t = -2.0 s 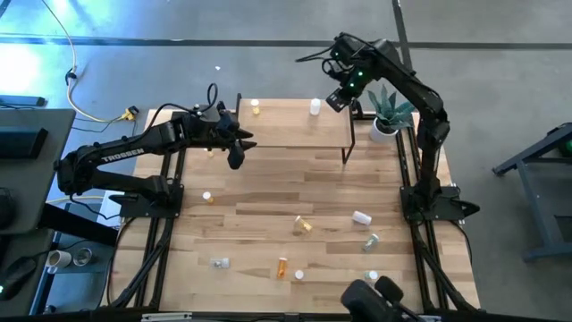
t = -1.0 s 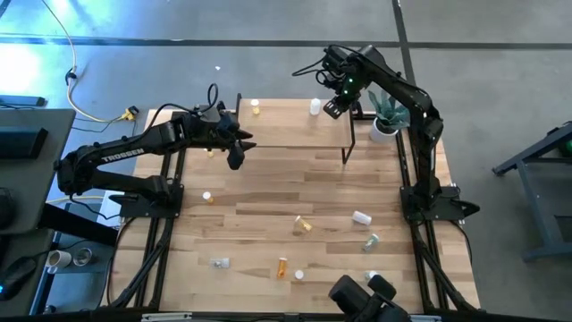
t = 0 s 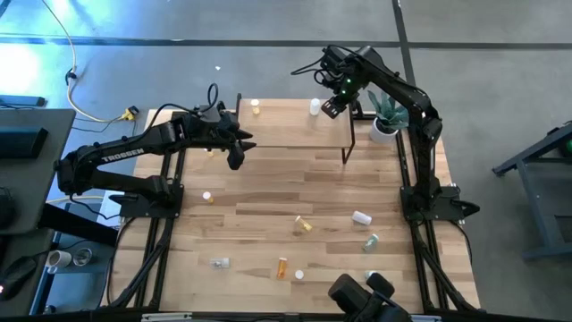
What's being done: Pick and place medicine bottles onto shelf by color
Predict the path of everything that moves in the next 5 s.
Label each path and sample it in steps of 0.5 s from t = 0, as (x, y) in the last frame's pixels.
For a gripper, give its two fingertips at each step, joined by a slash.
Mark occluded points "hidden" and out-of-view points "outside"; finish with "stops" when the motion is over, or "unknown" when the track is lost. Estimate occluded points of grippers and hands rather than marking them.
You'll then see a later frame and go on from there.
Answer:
robot's right gripper: (337, 111)/(342, 107) (337, 111)/(342, 106) (337, 109)/(343, 103) (335, 107)/(340, 101) (331, 101)/(336, 95) (317, 77)/(323, 72) (320, 97)/(326, 91) (321, 100)/(326, 94) (322, 101)/(327, 95) (318, 102)/(323, 96) (317, 99)/(322, 94)

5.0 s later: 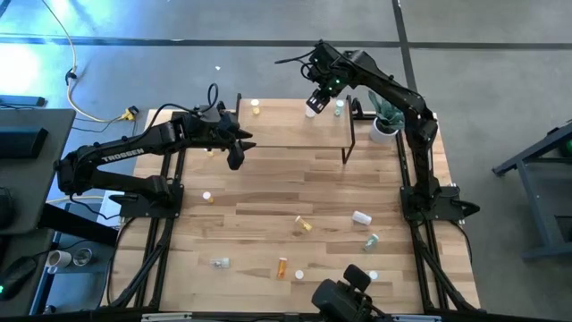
robot's left gripper: (252, 136)/(255, 144) (235, 143)/(239, 151) (217, 168)/(221, 176) (206, 189)/(210, 196) (201, 191)/(209, 197) (202, 190)/(211, 194) (202, 191)/(210, 198) (202, 188)/(210, 194) (201, 191)/(210, 198) (204, 194)/(212, 201) (204, 195)/(212, 201)
robot's right gripper: (317, 99)/(322, 94) (311, 93)/(316, 87) (304, 105)/(309, 99) (296, 120)/(301, 114) (292, 133)/(296, 127) stops

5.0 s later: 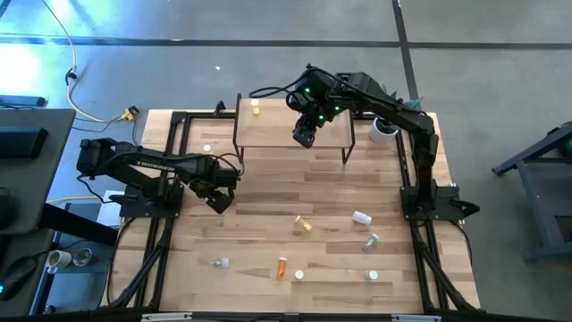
robot's left gripper: (204, 195)/(212, 201) (206, 197)/(210, 201) (215, 195)/(218, 200) (230, 175)/(233, 181) (230, 120)/(234, 125) (218, 84)/(223, 89) (237, 83)/(242, 88) (257, 99)/(262, 103) (256, 115)/(260, 120) (257, 122)/(259, 128) (265, 129)/(266, 136)
robot's right gripper: (294, 133)/(297, 125) (294, 133)/(297, 125) (295, 134)/(299, 127) (297, 129)/(302, 122) (304, 113)/(310, 107) (315, 98)/(320, 92) (318, 94)/(324, 88) (318, 94)/(324, 88) (317, 95)/(322, 90) (308, 108)/(311, 102) (305, 114)/(305, 106)

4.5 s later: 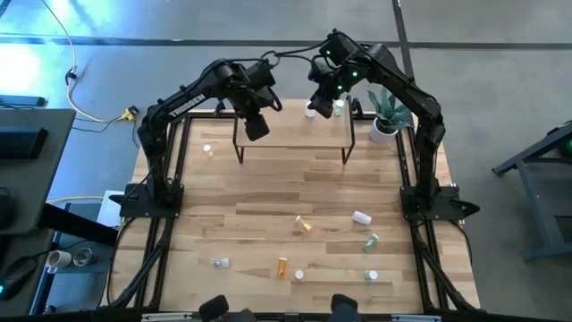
orange bottle with white cap: hidden hidden (290, 123) (293, 120) (299, 115) (301, 113) (300, 110) (294, 101) (279, 88) (261, 90) (253, 109)
robot's left gripper: (257, 122)/(259, 128) (265, 129)/(266, 136) (281, 119)/(282, 127) (290, 113)/(291, 121) (296, 110)/(297, 118) (297, 107)/(298, 116) (296, 104)/(298, 116) (279, 83)/(284, 99) (259, 65)/(264, 80) (242, 72)/(245, 88) (237, 87)/(238, 102)
robot's right gripper: (308, 108)/(311, 102) (305, 114)/(305, 106) (302, 119)/(301, 110) (301, 123)/(299, 113) (303, 122)/(302, 111) (303, 120)/(303, 114) (302, 118)/(302, 113) (296, 109)/(296, 103) (280, 98)/(281, 93) (257, 97)/(259, 93) (246, 113)/(248, 109)

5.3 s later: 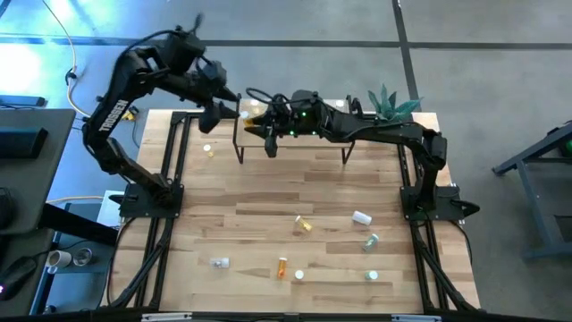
robot's left gripper: (239, 103)/(240, 117) (248, 118)/(248, 131) (248, 118)/(249, 130) (250, 122)/(250, 128) (249, 121)/(250, 128) (246, 110)/(247, 117) (258, 99)/(260, 105) (270, 109)/(272, 114) (272, 103)/(275, 108) (276, 101)/(278, 106) (277, 104)/(280, 109)
robot's right gripper: (245, 128)/(247, 123) (248, 135)/(249, 130) (248, 135)/(249, 131) (249, 136)/(250, 132) (249, 137)/(251, 131) (265, 128)/(268, 120) (292, 89)/(299, 82) (303, 89)/(310, 82) stops

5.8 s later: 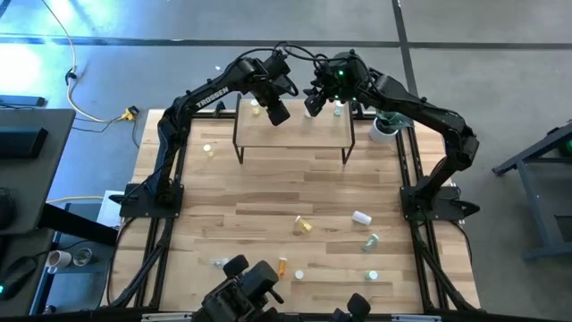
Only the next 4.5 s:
robot's left gripper: (276, 106)/(279, 111) (276, 109)/(279, 114) (278, 108)/(281, 114) (280, 106)/(283, 113) (283, 99)/(286, 106) (270, 90)/(274, 97) (266, 118)/(269, 126) (266, 126)/(269, 134) (272, 125)/(274, 133) (273, 116)/(275, 124)

